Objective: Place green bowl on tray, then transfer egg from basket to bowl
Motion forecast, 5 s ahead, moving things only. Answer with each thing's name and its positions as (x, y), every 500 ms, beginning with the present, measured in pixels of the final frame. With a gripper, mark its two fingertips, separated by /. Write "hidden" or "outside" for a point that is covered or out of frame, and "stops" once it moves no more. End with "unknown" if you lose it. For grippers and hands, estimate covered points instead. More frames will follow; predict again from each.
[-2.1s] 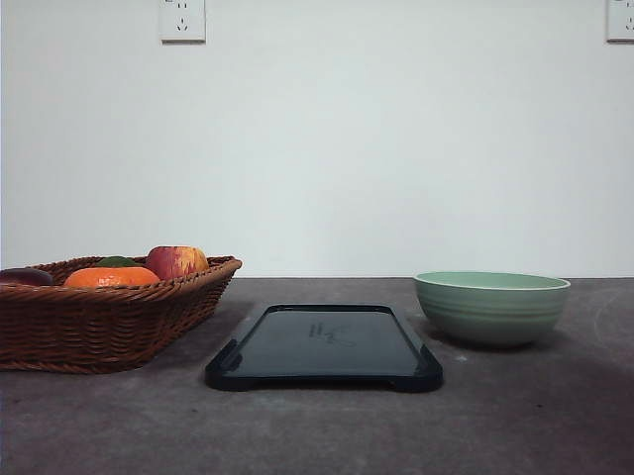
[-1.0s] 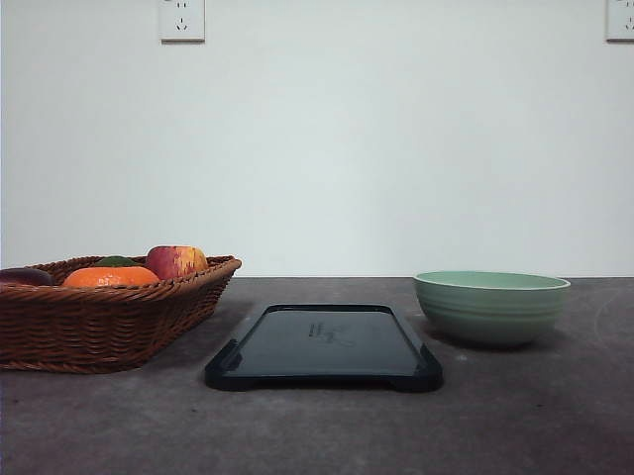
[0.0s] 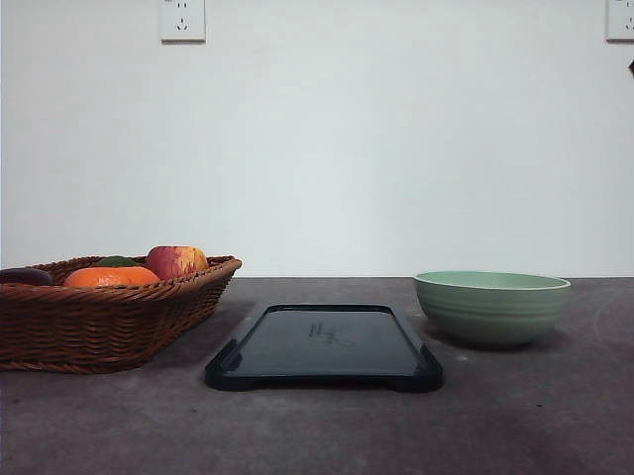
green bowl: (492, 309) (492, 309) (492, 309) (492, 309) (492, 309) (492, 309) (496, 307) (466, 276) (409, 230) (356, 202) (324, 235)
robot's left gripper: outside (13, 67)/(28, 55) (11, 69)/(31, 51) (9, 72)/(33, 49) (9, 73)/(33, 49) (12, 81)/(36, 59) (13, 84)/(37, 61) stops
robot's right gripper: (623, 75)/(624, 75) (600, 86)/(620, 94) (613, 92)/outside (533, 126)/(572, 140) (521, 204)/(559, 214) (539, 269)/(575, 278) (559, 305)/(560, 305) (560, 260)/(560, 260) (479, 210)/(479, 210) (393, 191)/(393, 191) (376, 248)/(376, 248)

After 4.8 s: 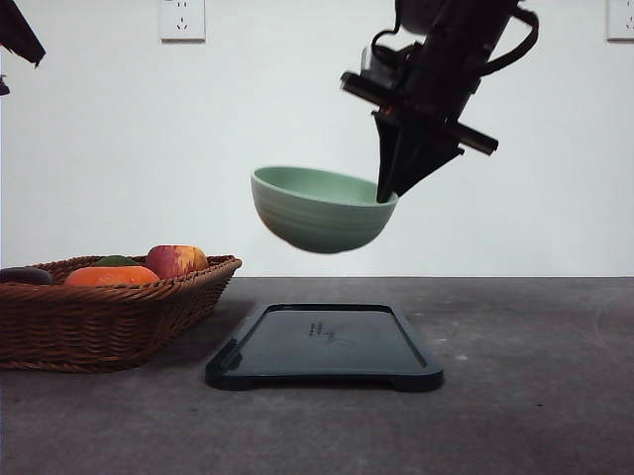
green bowl: (324, 209) (323, 288) (315, 302) stops
robot's left gripper: (10, 87)/(35, 64) (10, 87)/(35, 64) (4, 92)/(29, 69) (5, 91)/(30, 68) (13, 84)/(38, 61) (59, 158)/(90, 142) (103, 174)/(146, 157) (96, 227)/(143, 212) (101, 275)/(147, 261) (107, 292)/(144, 282) (99, 292)/(145, 280)
robot's right gripper: (375, 208)/(376, 208) (375, 281)/(376, 282) (365, 291)/(386, 297) (373, 197)/(394, 201) (438, 174)/(460, 178) (492, 132)/(515, 137) (497, 138)/(521, 143) (490, 136)/(514, 142) (483, 134)/(507, 141) stops

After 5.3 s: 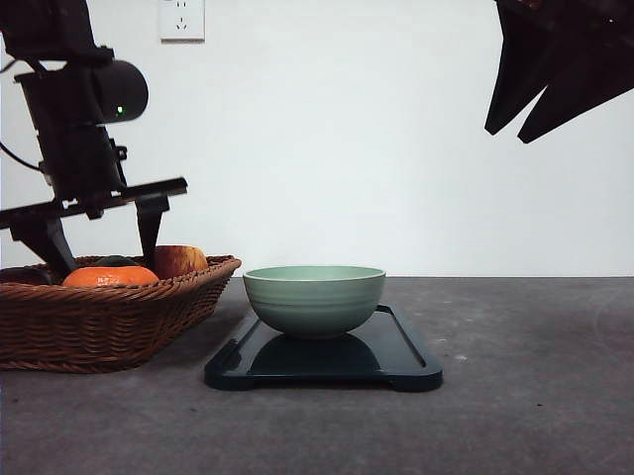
brown egg: hidden hidden hidden hidden hidden hidden (122, 264) (160, 222) (243, 208) (281, 207) (293, 236)
robot's left gripper: (98, 300)/(145, 288) (102, 315)/(148, 303) (102, 314)/(148, 303) (98, 316)/(143, 305) (109, 314)/(131, 308) (107, 316)/(127, 312) (119, 267)/(137, 262) (165, 231)/(182, 226) (255, 214)/(272, 208) (282, 202)/(300, 195) (294, 247)/(312, 240)

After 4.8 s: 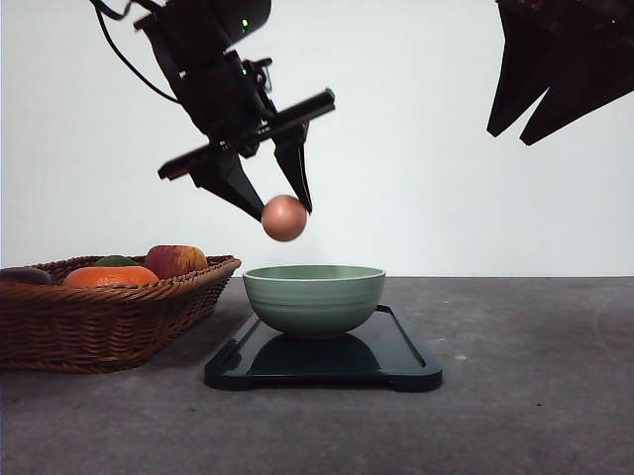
brown egg: (284, 219) (302, 255) (308, 287) hidden hidden hidden hidden hidden hidden hidden hidden
robot's left gripper: (287, 220)/(304, 213) (304, 261)/(322, 255) (311, 292)/(328, 287) (315, 309)/(345, 300) (317, 261)/(357, 248) (268, 144)/(309, 128) (104, 151)/(151, 133) (109, 117)/(109, 117) (108, 118)/(108, 118) outside outside
robot's right gripper: (486, 136)/(509, 143) (486, 136)/(509, 143) (486, 136)/(509, 143) (486, 136)/(510, 144) (490, 140)/(514, 147) (494, 141)/(518, 147) (483, 130)/(506, 136) (507, 146)/(508, 147) (497, 137)/(499, 137) (488, 126)/(489, 126) (481, 117)/(482, 117)

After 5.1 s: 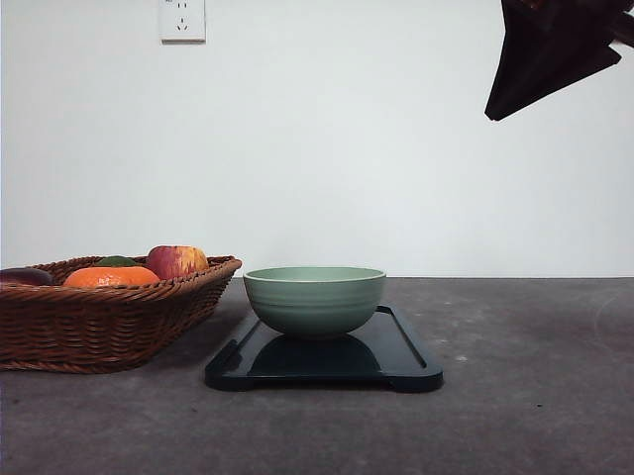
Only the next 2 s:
robot's right gripper: (481, 117)/(482, 117) (481, 117)/(482, 117) (485, 114)/(486, 114) (620, 130)/(621, 130) outside

